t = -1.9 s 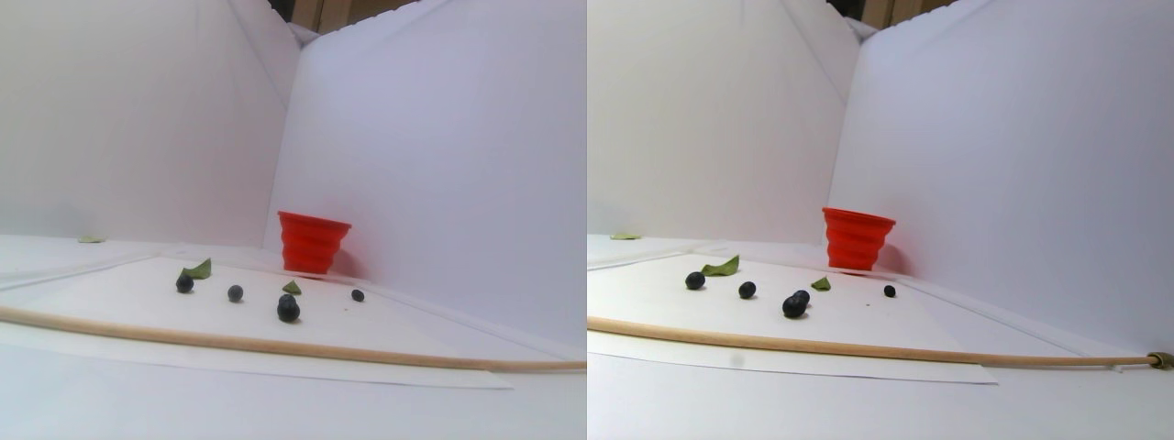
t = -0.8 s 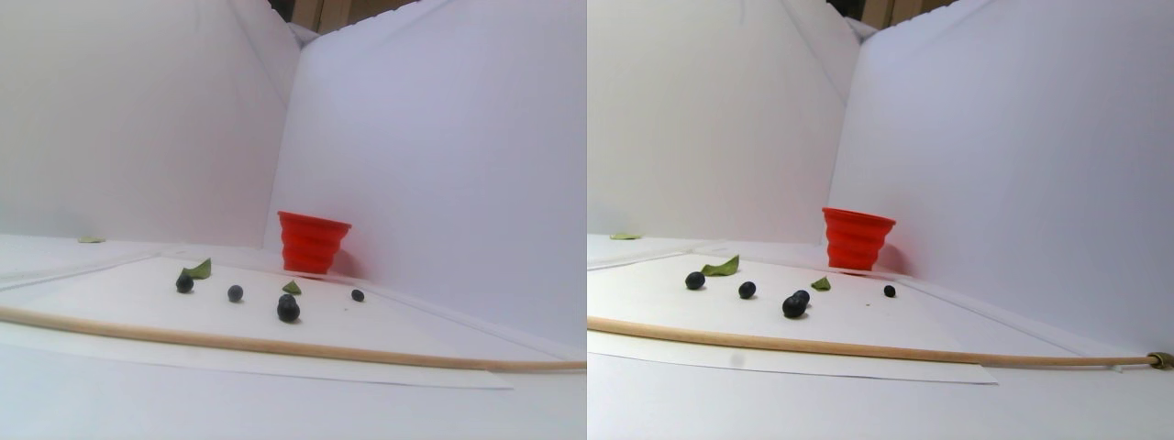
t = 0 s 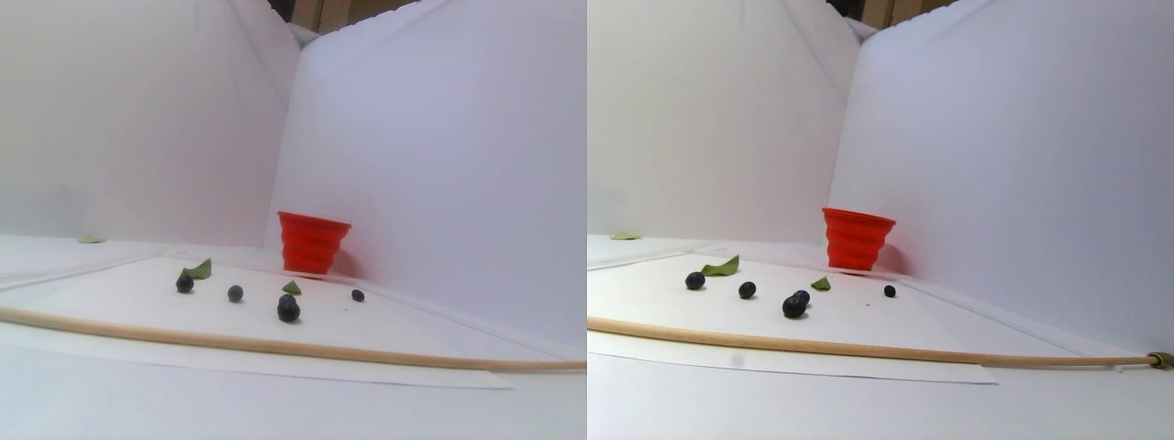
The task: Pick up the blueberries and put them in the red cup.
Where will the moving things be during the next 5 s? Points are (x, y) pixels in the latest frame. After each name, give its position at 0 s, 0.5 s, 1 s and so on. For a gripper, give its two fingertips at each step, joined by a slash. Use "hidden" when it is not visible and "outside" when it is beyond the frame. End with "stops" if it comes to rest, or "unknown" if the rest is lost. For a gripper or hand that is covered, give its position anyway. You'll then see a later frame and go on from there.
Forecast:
black gripper with pink fingertips: outside outside outside outside outside outside outside outside (270, 42)/(317, 37) (254, 59)/(299, 57) (238, 80)/(281, 81)

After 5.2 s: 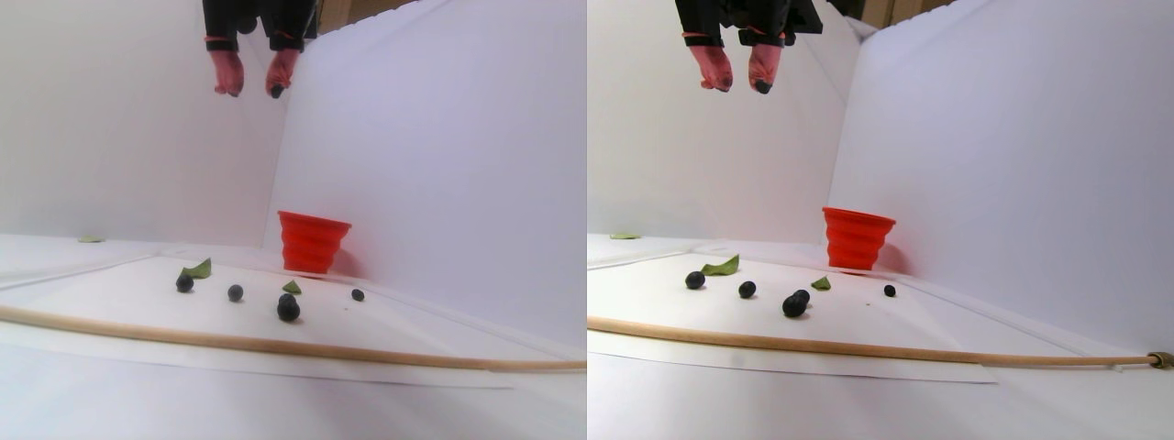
black gripper with pink fingertips: (233, 93)/(275, 95) (222, 117)/(262, 119) (209, 156)/(248, 158) (204, 182)/(244, 184) (197, 199)/(236, 201) (189, 219)/(227, 221) (184, 238)/(221, 242) (175, 257)/(213, 261) (171, 268)/(207, 271) (171, 275)/(205, 279) (167, 284)/(200, 288)

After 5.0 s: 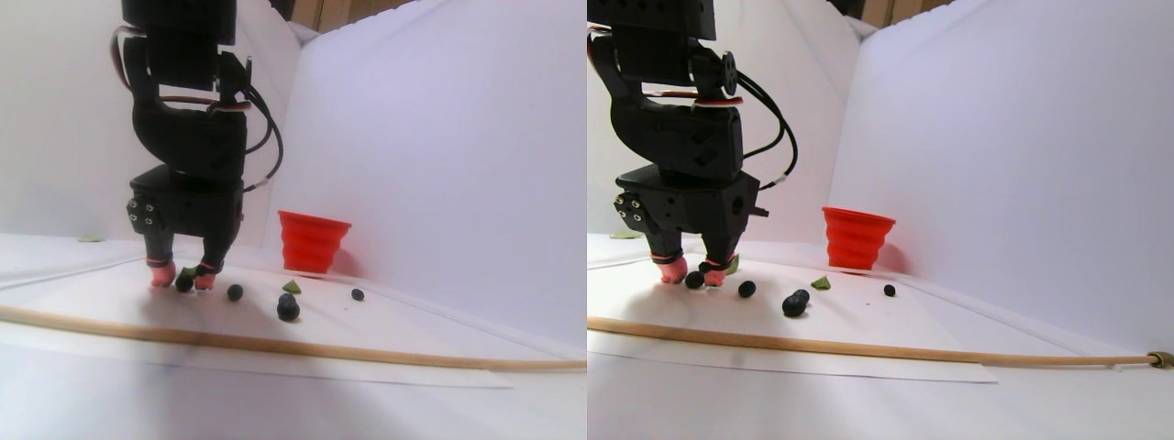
blueberry: (183, 284) (180, 284) (180, 284) (199, 271) (227, 243) (254, 232) (276, 222) (293, 198) (303, 192) (315, 191) (315, 214)
black gripper with pink fingertips: (167, 284)/(200, 288) (165, 286)/(194, 288) (167, 286)/(194, 288) (186, 273)/(213, 274) (215, 247)/(242, 247) (241, 235)/(267, 235) (263, 225)/(290, 224) (283, 202)/(306, 202) (292, 196)/(314, 194) (304, 195)/(326, 192) (308, 194)/(331, 191)

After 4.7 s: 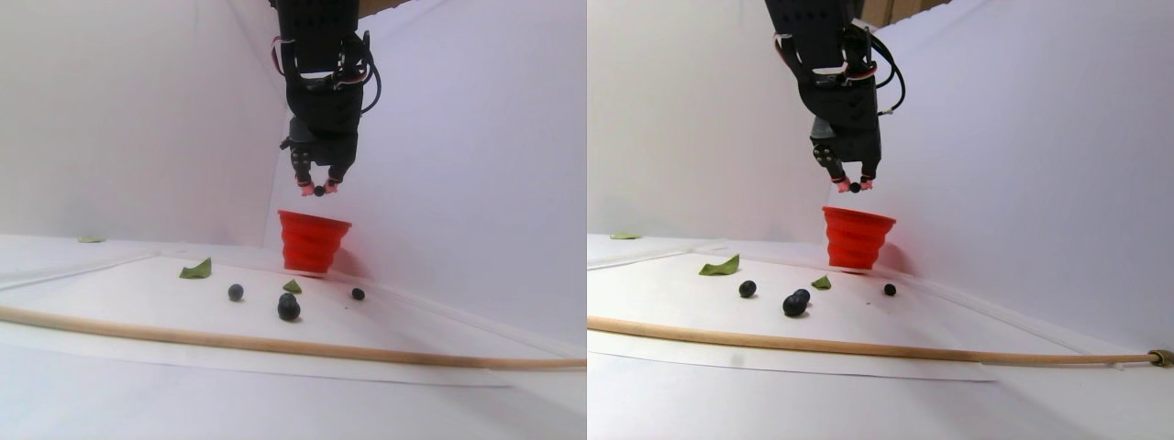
blueberry: (319, 191) (312, 229) (312, 301) stops
black gripper with pink fingertips: (308, 194)/(330, 191) (308, 194)/(332, 191) (306, 196)/(332, 192) (306, 209)/(330, 207) (296, 209)/(321, 207) (287, 203)/(313, 203) (275, 203)/(303, 204) (262, 213)/(292, 215) (252, 224)/(284, 227) (242, 235)/(275, 238) (235, 251)/(269, 256)

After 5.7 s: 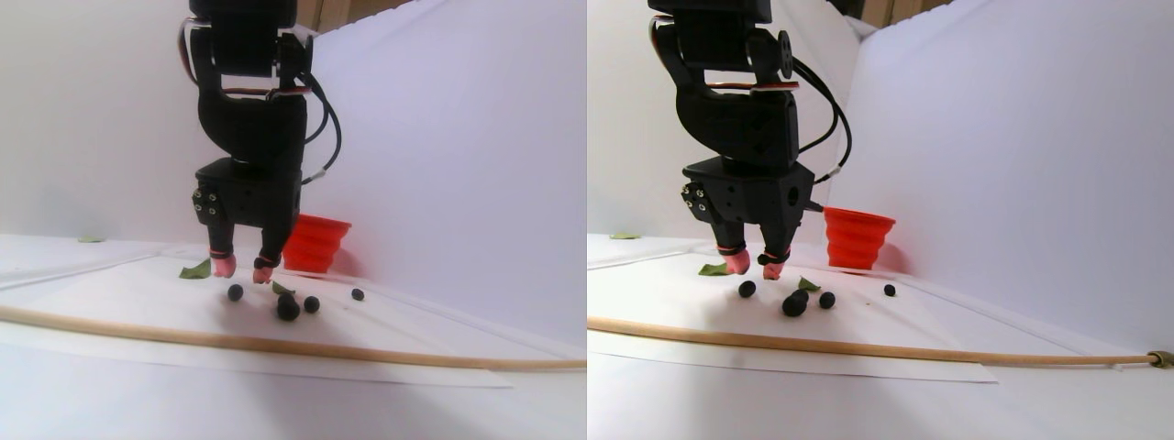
blueberry: (235, 293) (235, 293) (234, 293) (233, 293) (233, 293) (256, 268) (276, 256) (290, 239) (297, 214) (306, 195) (314, 191)
black gripper with pink fingertips: (226, 275)/(261, 280) (223, 284)/(257, 290) (221, 290)/(254, 294) (220, 294)/(250, 298) (222, 295)/(248, 299) (244, 272)/(271, 274) (263, 260)/(290, 260) (277, 241)/(304, 241) (286, 218)/(310, 218) (297, 200)/(318, 197) (303, 194)/(325, 192)

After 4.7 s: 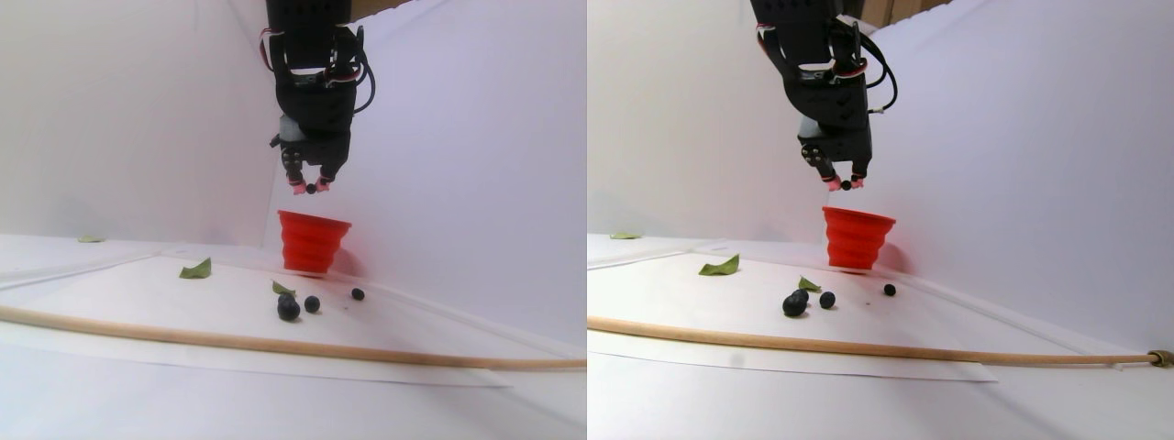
black gripper with pink fingertips: (301, 192)/(321, 189) (306, 195)/(328, 193) (310, 198)/(332, 195) stops

